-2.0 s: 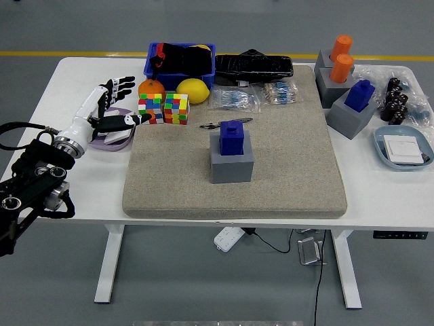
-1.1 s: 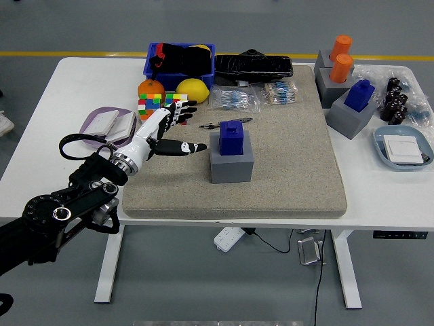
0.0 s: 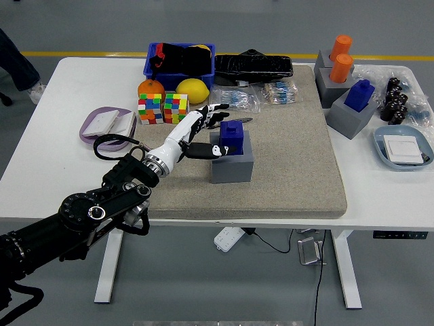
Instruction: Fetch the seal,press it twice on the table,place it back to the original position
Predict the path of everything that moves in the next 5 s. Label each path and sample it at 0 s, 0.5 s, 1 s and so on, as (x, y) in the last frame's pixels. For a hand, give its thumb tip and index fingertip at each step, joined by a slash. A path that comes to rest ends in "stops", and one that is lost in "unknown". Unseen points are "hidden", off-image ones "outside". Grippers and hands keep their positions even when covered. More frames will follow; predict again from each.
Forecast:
blue square seal: (232, 139) (232, 139) (232, 139) (232, 138) (232, 138) (231, 134) (197, 108) (165, 113) (154, 134) (150, 151) (153, 145)
black and white robot hand: (235, 149)/(228, 106) (232, 145)/(228, 105) (233, 145)/(229, 107) (233, 147)/(230, 110) (234, 144)/(230, 109) (234, 138)/(229, 104) (201, 113)/(190, 79) (169, 117)/(156, 86) (159, 137)/(146, 109) (156, 153)/(143, 127) (158, 149)/(144, 122)

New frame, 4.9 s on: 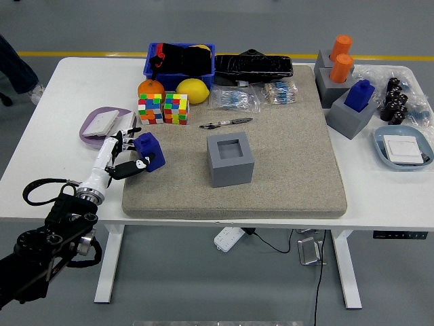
blue square seal: (149, 152) (170, 119) (205, 121) (225, 128) (228, 134) (232, 137) (232, 139) (232, 140) stops
black and white robot hand: (154, 156)/(140, 129) (173, 123)/(161, 93) (208, 126)/(201, 93) (227, 135)/(223, 99) (231, 140)/(227, 105) (235, 143)/(233, 107) (234, 145)/(232, 110) (234, 148)/(233, 113) (236, 151)/(235, 117) (234, 154)/(234, 120) (236, 159)/(231, 113)

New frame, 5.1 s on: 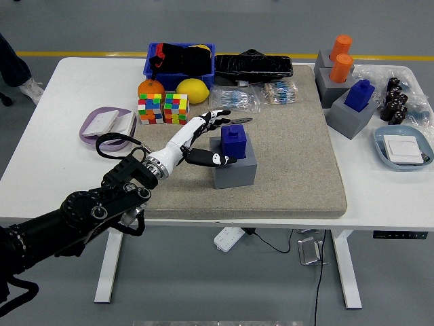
black and white robot hand: (236, 160)/(230, 112) (233, 152)/(222, 118) (189, 130)/(172, 105) (130, 116)/(107, 96) (92, 111)/(64, 93) (73, 98)/(42, 79) (69, 93)/(35, 70) (67, 87)/(31, 60) (69, 85)/(34, 57) (69, 83)/(34, 53) (69, 81)/(33, 50)

